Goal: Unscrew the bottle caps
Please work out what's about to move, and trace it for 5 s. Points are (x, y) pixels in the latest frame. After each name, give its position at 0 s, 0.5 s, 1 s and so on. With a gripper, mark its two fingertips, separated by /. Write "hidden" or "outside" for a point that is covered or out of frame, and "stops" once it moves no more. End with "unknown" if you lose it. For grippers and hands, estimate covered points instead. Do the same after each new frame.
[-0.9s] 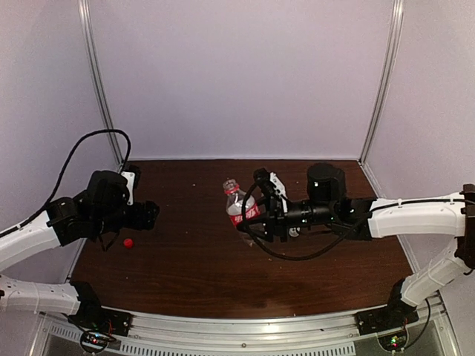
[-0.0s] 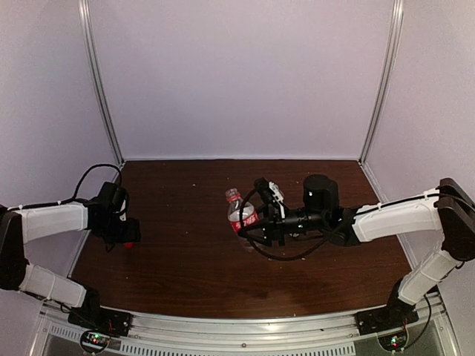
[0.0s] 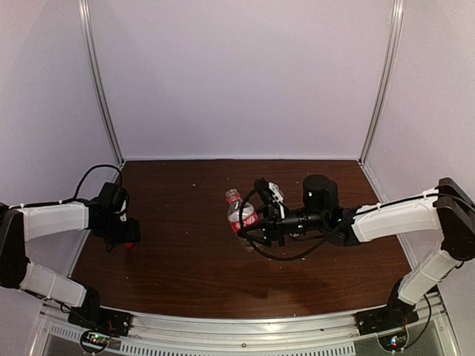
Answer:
clear cola bottle with red label: (243, 220) (243, 222) (247, 220) (272, 197) (287, 192) (289, 200) (284, 211) (277, 218) (273, 221) (245, 207) (229, 202)
red bottle cap: (128, 243) (130, 243) (136, 243) hidden hidden (236, 245) stops
robot's left gripper: (122, 238)/(140, 237) (125, 242)/(138, 240) (133, 241)/(139, 240) (184, 230)/(191, 232) (233, 242)/(239, 245) (227, 235)/(245, 244) (234, 187)/(249, 202) (259, 192)/(266, 201) (266, 194)/(269, 197) (244, 184)/(249, 187) (223, 183)/(230, 187)
robot's right gripper: (239, 233)/(240, 223) (238, 236)/(239, 226) (243, 232)/(244, 224) (263, 206)/(267, 199) (282, 201)/(287, 195) (283, 206)/(288, 200) (281, 225)/(281, 216) (273, 231)/(270, 221) (268, 235)/(265, 224) (266, 233)/(271, 213) (279, 210)/(295, 195)

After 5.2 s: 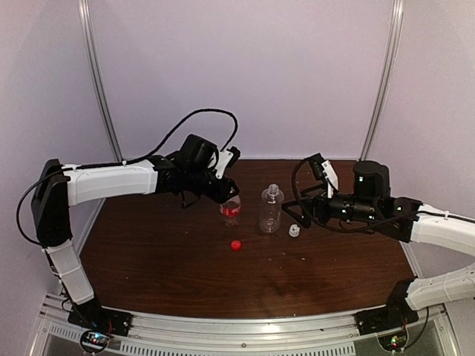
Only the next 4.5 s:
robot's left gripper: (230, 188)/(237, 192) (234, 193)/(240, 196) (229, 190)/(245, 199) (214, 175)/(238, 187) (153, 164)/(182, 174) (112, 159)/(141, 163) (102, 168)/(131, 175) stops
robot's right gripper: (283, 207)/(301, 194) (284, 207)/(303, 196) (285, 207)/(304, 196) (290, 207)/(311, 198) (315, 173)/(343, 171) (331, 166)/(359, 165) (341, 163)/(369, 161) stops

